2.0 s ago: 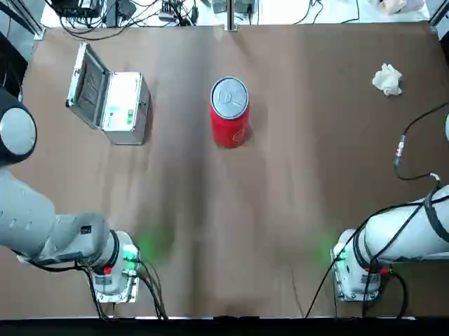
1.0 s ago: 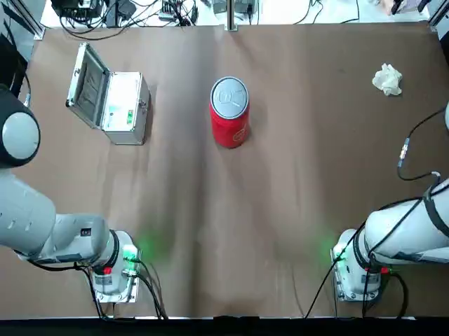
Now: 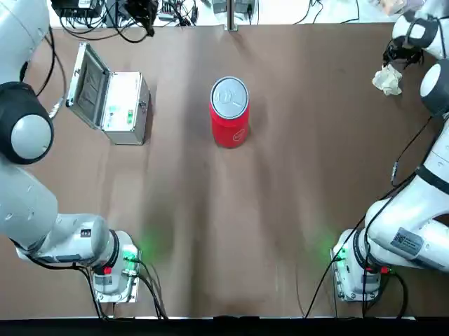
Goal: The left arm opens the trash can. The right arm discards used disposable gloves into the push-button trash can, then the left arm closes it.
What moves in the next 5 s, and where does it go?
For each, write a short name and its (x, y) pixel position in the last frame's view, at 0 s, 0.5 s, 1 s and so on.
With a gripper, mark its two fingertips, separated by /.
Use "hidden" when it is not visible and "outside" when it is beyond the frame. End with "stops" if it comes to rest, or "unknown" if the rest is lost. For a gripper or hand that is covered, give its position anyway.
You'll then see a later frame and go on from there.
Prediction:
white disposable glove: (387, 80) (387, 80) (387, 80) (387, 80) (386, 80) (385, 70) (384, 53) (372, 41) (348, 39) (326, 45) (315, 45)
left gripper: (150, 36)/(153, 35) (180, 44)/(182, 43) (212, 58)/(214, 56) (231, 72)/(234, 71) (238, 79)/(240, 77) (240, 85)/(243, 84) (240, 90)/(243, 89) (239, 95)/(242, 94) (239, 96)/(242, 94) (236, 93)/(239, 92) (227, 81)/(231, 80)
right gripper: (384, 68)/(403, 70) (381, 75)/(397, 80) (384, 79)/(397, 84) (383, 79)/(394, 83) (384, 77)/(390, 80) (385, 65)/(389, 67) (383, 46)/(387, 48) (370, 35)/(373, 37) (346, 32)/(350, 33) (324, 39)/(328, 39) (312, 40)/(316, 40)

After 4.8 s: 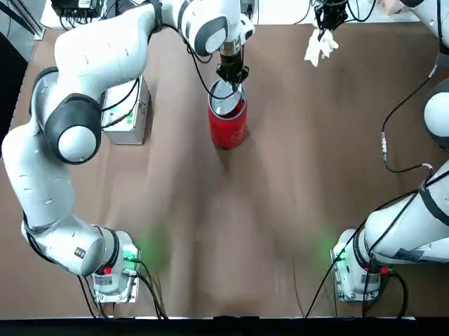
white disposable glove: (321, 45) (305, 45) (277, 55) (250, 80) (242, 89) (238, 94) (236, 98) (235, 98) (233, 94) (232, 97) (232, 102)
left gripper: (233, 90)/(236, 90) (218, 67)/(222, 65) (190, 48)/(204, 47) (164, 35)/(186, 32) outside outside outside outside outside outside outside
right gripper: (318, 40)/(321, 41) (303, 39)/(307, 40) (275, 48)/(278, 49) (247, 73)/(250, 74) (239, 81)/(242, 82) (236, 85)/(239, 86) (233, 88)/(237, 90) (232, 88)/(236, 90) (230, 84)/(234, 85) (229, 87)/(233, 88) (228, 93)/(232, 94)

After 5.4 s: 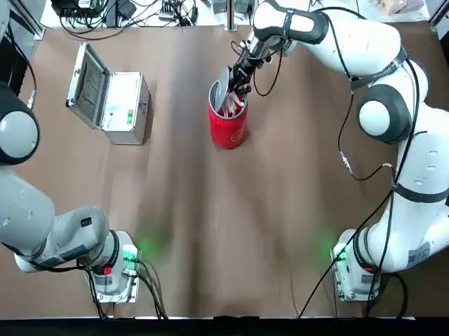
left gripper: outside outside outside outside outside (157, 15)/(172, 13) (173, 32)/(183, 31) (196, 42)/(201, 41) (212, 54)/(215, 53) (219, 66)/(222, 65) (217, 76)/(220, 75)
right gripper: (227, 95)/(232, 97) (224, 90)/(236, 99) (222, 84)/(240, 100) (224, 82)/(239, 96) (239, 73)/(250, 83) (270, 53)/(281, 61) (324, 30)/(337, 36) outside outside outside outside

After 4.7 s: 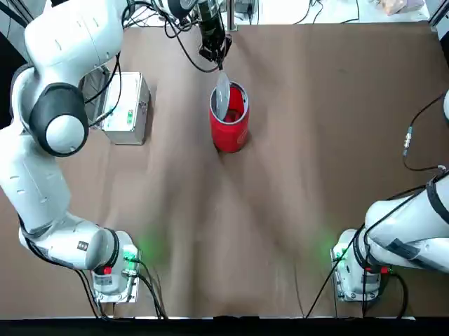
left gripper: (220, 70)/(222, 69) (215, 81)/(218, 80) (223, 79)/(226, 78) (230, 84)/(233, 83) (235, 91)/(237, 90) (238, 98)/(241, 97) (239, 101)/(241, 100) stops

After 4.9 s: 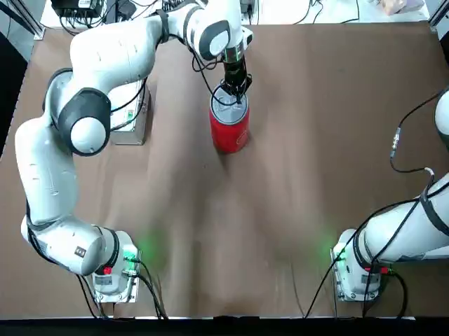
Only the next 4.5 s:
left gripper: (238, 104)/(241, 103) (236, 99)/(240, 99) (223, 80)/(235, 78) (197, 54)/(215, 51) (163, 25)/(185, 22) outside outside outside outside outside

